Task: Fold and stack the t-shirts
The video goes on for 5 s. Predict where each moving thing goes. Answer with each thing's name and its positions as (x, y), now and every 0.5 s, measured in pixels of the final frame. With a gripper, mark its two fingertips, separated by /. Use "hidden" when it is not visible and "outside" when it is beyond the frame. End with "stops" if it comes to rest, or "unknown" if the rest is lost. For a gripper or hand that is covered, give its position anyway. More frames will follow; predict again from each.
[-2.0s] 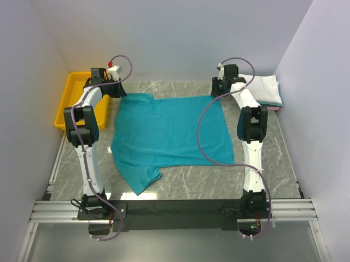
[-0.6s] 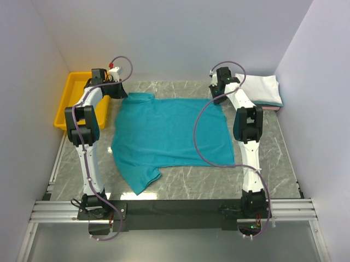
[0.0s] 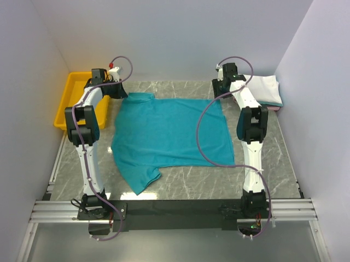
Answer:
robot's left gripper: (128, 96)/(128, 96) (128, 96)/(128, 96) (127, 94)/(127, 94) (124, 94)/(124, 94) (124, 109)/(124, 109) (124, 116)/(124, 116) (127, 122)/(127, 122) (124, 106)/(128, 109) (131, 108)/(135, 111) (132, 112)/(132, 112) (137, 135)/(137, 135)
robot's right gripper: (215, 98)/(223, 97) (216, 99)/(218, 99) (219, 94)/(219, 94) (223, 87)/(223, 87) (223, 100)/(223, 100) (222, 106)/(222, 106) (223, 109)/(223, 109) (220, 107)/(227, 105) (220, 103)/(226, 101) (220, 105)/(225, 103) (221, 105)/(225, 104)

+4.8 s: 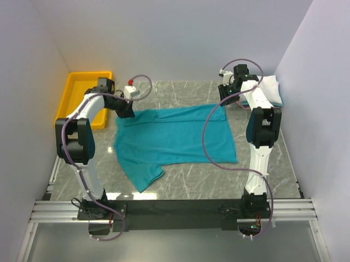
robot's left gripper: (135, 117)/(135, 117) (135, 144)/(135, 144) (135, 136)/(136, 138) (135, 137)/(135, 137) (135, 136)/(135, 136) (135, 136)/(135, 136) (136, 136)/(136, 136) (135, 136)/(135, 136) (133, 135)/(133, 135) (133, 139)/(133, 139) (123, 118)/(126, 121)
robot's right gripper: (221, 105)/(225, 104) (221, 107)/(225, 106) (216, 118)/(219, 116) (220, 115)/(220, 115) (221, 112)/(226, 111) (220, 117)/(221, 117) (220, 116)/(224, 116) (222, 114)/(222, 114) (226, 117)/(226, 117) (227, 120)/(227, 120) (224, 107)/(230, 106)

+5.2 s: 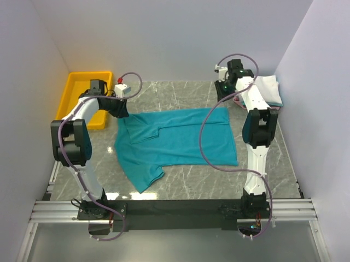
robot's left gripper: (126, 113)/(129, 115) (122, 111)/(126, 113) (123, 112)/(127, 113) (124, 115)/(124, 115) (120, 119)/(122, 119) (122, 108)/(126, 109) (130, 121)/(133, 121) (132, 111)/(138, 112) (118, 124)/(124, 130) (127, 156)/(130, 163) (123, 161)/(125, 166)
robot's right gripper: (218, 102)/(222, 101) (213, 113)/(217, 112) (215, 113)/(217, 112) (216, 113)/(218, 112) (215, 113)/(219, 112) (216, 104)/(219, 103) (220, 116)/(221, 115) (221, 108)/(226, 106) (224, 125)/(231, 119) (222, 152)/(225, 149) (223, 153)/(227, 150)

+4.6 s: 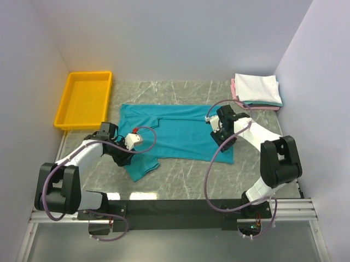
teal t-shirt: (170, 136) (169, 137) (167, 138) (167, 138) (167, 138) (167, 138) (166, 140) (168, 134) (168, 129) stops
robot's left gripper: (127, 157)/(130, 163) (123, 161)/(125, 166) (123, 157)/(126, 165) (122, 159)/(125, 166) (120, 159)/(123, 165) (121, 161)/(123, 165) (120, 165)/(120, 165) (115, 150)/(115, 150) (117, 132)/(117, 132) (120, 128)/(120, 128) (121, 126)/(123, 127)
robot's right gripper: (222, 152)/(225, 149) (223, 152)/(227, 150) (222, 149)/(226, 145) (221, 165)/(224, 159) (223, 168)/(226, 162) (225, 165)/(225, 165) (227, 162)/(227, 162) (228, 150)/(228, 150) (224, 130)/(224, 130) (222, 129)/(222, 129) (223, 125)/(224, 124)

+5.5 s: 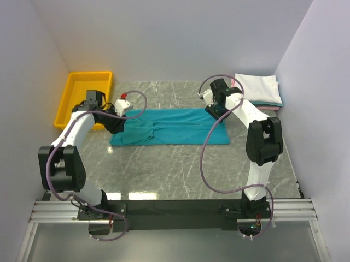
teal t-shirt: (169, 128) (169, 128) (170, 128) (171, 128) (171, 128) (176, 131) (176, 134) (175, 136) (171, 135) (168, 135) (167, 135)
robot's left gripper: (120, 125)/(124, 131) (123, 139)/(127, 145) (121, 140)/(125, 145) (122, 132)/(127, 137) (128, 130)/(131, 131) (132, 124)/(134, 124) (137, 101)/(144, 102) (147, 110)/(150, 110) (150, 110)/(153, 110) (150, 104)/(158, 107) (146, 157)/(148, 168)
robot's right gripper: (220, 123)/(225, 118) (217, 135)/(221, 132) (219, 140)/(222, 137) (214, 126)/(217, 123) (212, 117)/(213, 116) (218, 135)/(219, 135) (204, 150)/(205, 149) (203, 149)/(203, 149) (189, 163)/(189, 163) (188, 148)/(191, 144) (198, 175)/(196, 166)

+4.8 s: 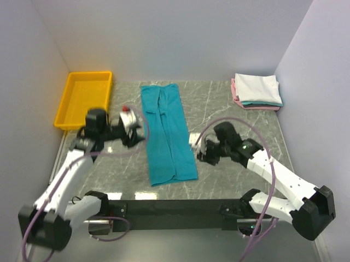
teal t-shirt: (167, 135) (167, 135) (167, 135) (166, 133) (165, 131) (164, 127) (163, 122) (163, 121) (163, 121) (163, 122) (165, 131)
robot's left gripper: (142, 128)/(147, 138) (156, 178)/(155, 189) (159, 177)/(159, 184) (157, 181)/(157, 181) (153, 177)/(153, 177) (148, 148)/(148, 148) (145, 124)/(145, 124) (142, 108)/(144, 116) (143, 120)/(146, 123) (152, 125)/(154, 124) (153, 136)/(155, 134)
robot's right gripper: (199, 161)/(200, 152) (195, 183)/(192, 174) (192, 182)/(189, 176) (190, 177)/(190, 177) (188, 173)/(188, 173) (184, 143)/(184, 143) (179, 121)/(179, 121) (182, 122)/(181, 109) (175, 123)/(177, 120) (175, 138)/(177, 137) (180, 151)/(183, 151)

